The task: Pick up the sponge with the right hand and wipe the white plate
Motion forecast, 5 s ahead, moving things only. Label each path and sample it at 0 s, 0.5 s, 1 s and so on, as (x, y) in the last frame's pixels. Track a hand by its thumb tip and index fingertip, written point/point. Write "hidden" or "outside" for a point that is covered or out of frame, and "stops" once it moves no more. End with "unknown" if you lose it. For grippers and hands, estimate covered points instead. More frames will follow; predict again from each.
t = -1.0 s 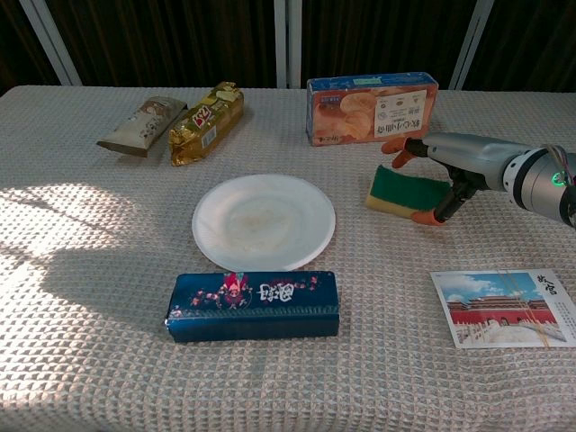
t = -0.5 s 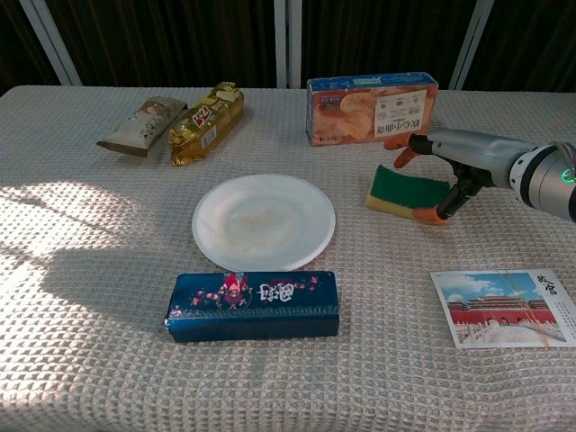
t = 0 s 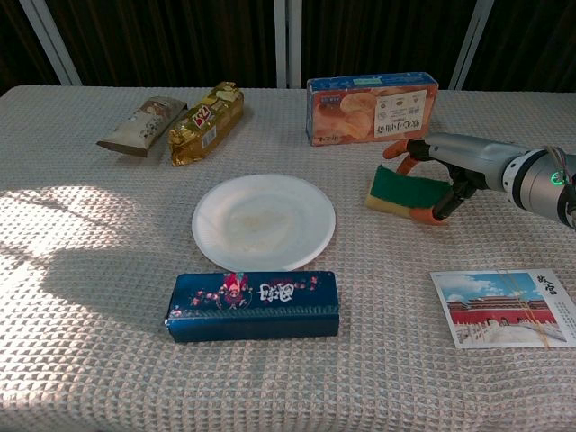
green and yellow sponge: (408, 194) (403, 182) (335, 172) (265, 194) (248, 216) (263, 224) (276, 225) (311, 176) (344, 182) (376, 188) (409, 194)
right robot hand: (410, 212)/(384, 156) (404, 191)/(383, 166) (338, 181)/(311, 160) (270, 201)/(243, 183) (253, 221)/(226, 203) (265, 233)/(241, 218) (280, 229)/(253, 216) (314, 181)/(289, 167) outside outside outside

